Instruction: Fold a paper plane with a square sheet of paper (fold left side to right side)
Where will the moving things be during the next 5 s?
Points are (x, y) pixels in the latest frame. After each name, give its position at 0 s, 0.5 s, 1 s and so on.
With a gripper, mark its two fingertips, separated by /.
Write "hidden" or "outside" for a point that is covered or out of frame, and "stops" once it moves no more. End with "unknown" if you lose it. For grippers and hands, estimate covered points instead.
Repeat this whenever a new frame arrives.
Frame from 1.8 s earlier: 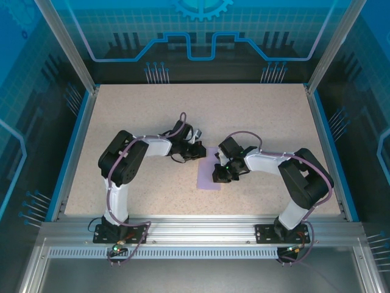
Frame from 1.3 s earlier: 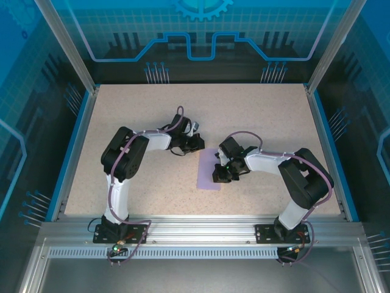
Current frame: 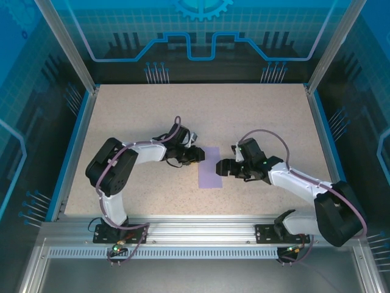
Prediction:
robot's left gripper: (199, 161)/(204, 159) (200, 162)/(205, 161) (200, 162)/(205, 161) (200, 162)/(205, 161) (200, 162)/(205, 161) (195, 162)/(204, 161) (203, 180)/(214, 189) (212, 178)/(224, 189) (212, 177)/(222, 187) (216, 179)/(218, 182) (214, 179)/(214, 179)
robot's right gripper: (218, 169)/(232, 171) (219, 174)/(231, 177) (217, 170)/(226, 174) (215, 173)/(224, 177) (212, 171)/(220, 175) (213, 164)/(220, 168) (212, 158)/(219, 162) (212, 159)/(219, 163) (212, 159)/(219, 163) (213, 160)/(220, 164) (217, 149)/(227, 153)

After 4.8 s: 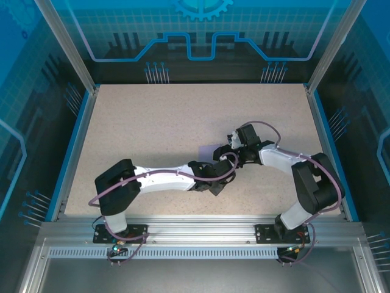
robot's left gripper: (216, 180)/(216, 180) (210, 177)/(210, 177) (209, 175)/(210, 175) (206, 175)/(207, 175) (205, 173)/(206, 173) (205, 171)/(205, 172) (203, 171)/(204, 171) stops
robot's right gripper: (213, 159)/(221, 163) (226, 155)/(233, 157) (222, 183)/(223, 183) (219, 184)/(219, 184) stops

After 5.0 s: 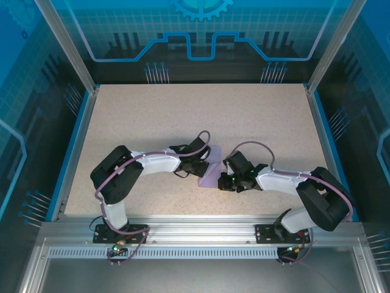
robot's left gripper: (201, 169)/(201, 169) (201, 169)/(201, 170) (201, 169)/(201, 170) (201, 169)/(201, 170) (201, 169)/(201, 170) (197, 167)/(202, 169) (202, 178)/(207, 180) (205, 183)/(209, 184) (203, 183)/(208, 184) (202, 183)/(207, 184) (201, 185)/(205, 186)
robot's right gripper: (220, 186)/(220, 186) (220, 181)/(220, 181) (211, 166)/(211, 166) (209, 169)/(210, 169) (212, 171)/(212, 171) stops

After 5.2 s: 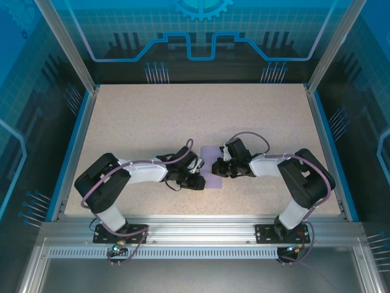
robot's left gripper: (198, 187)/(203, 188) (195, 187)/(200, 187) (202, 184)/(206, 185) (201, 185)/(202, 185) (202, 185)/(202, 185) (202, 185)/(202, 185) (202, 185)/(202, 185) (202, 185)/(202, 185) (202, 185)/(202, 185) (205, 179)/(206, 179) (206, 179)/(207, 179)
robot's right gripper: (213, 171)/(213, 171) (213, 171)/(213, 171) (213, 172)/(213, 172) (215, 169)/(215, 169) (210, 179)/(210, 179) (207, 177)/(207, 177) (207, 179)/(207, 179) (208, 179)/(208, 179) (212, 175)/(212, 175) stops

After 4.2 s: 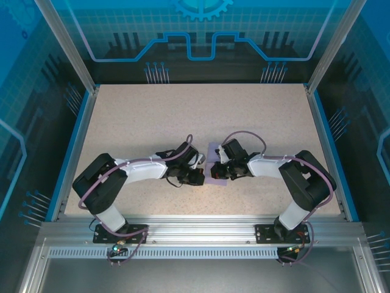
robot's left gripper: (202, 183)/(203, 183) (205, 179)/(207, 179) (206, 179)/(207, 179) (206, 179)/(206, 179) (206, 179)/(206, 179) (206, 179)/(206, 179) (206, 179)/(206, 179) (206, 179)/(206, 179) (206, 179)/(206, 179) (200, 172)/(207, 172) (203, 169)/(209, 170)
robot's right gripper: (212, 175)/(212, 175) (212, 175)/(212, 175) (212, 175)/(212, 175) (213, 175)/(213, 175) (215, 172)/(215, 172) (220, 169)/(220, 169) (226, 165)/(226, 165) (230, 162)/(230, 162) (226, 164)/(226, 164) (229, 166)/(232, 166) (230, 172)/(236, 173)

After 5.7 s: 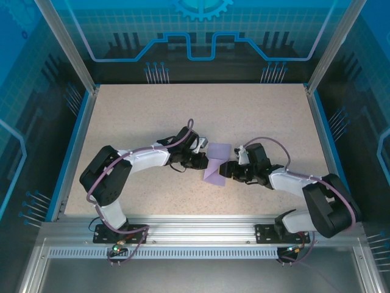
purple paper sheet: (217, 164) (216, 164) (217, 157) (219, 136) (209, 127) (199, 127) (197, 129) (197, 132) (196, 141) (195, 151) (194, 157)
robot's left gripper: (205, 165)/(207, 166) (204, 166)/(207, 166) (185, 162)/(198, 161) (173, 148)/(186, 145) (181, 139)/(186, 140) (192, 139)/(193, 144) (192, 140)/(193, 147) (195, 144)/(196, 145) (200, 154)/(200, 154) (190, 162)/(190, 162) (194, 167)/(195, 167)
robot's right gripper: (219, 171)/(226, 173) (212, 165)/(217, 167) (213, 159)/(214, 159) (222, 139)/(222, 139) (217, 132)/(217, 132) (205, 141)/(205, 141) (204, 139)/(204, 139) (204, 141)/(205, 140) (237, 143)/(247, 142) (261, 163)/(284, 166) (262, 164)/(285, 166)

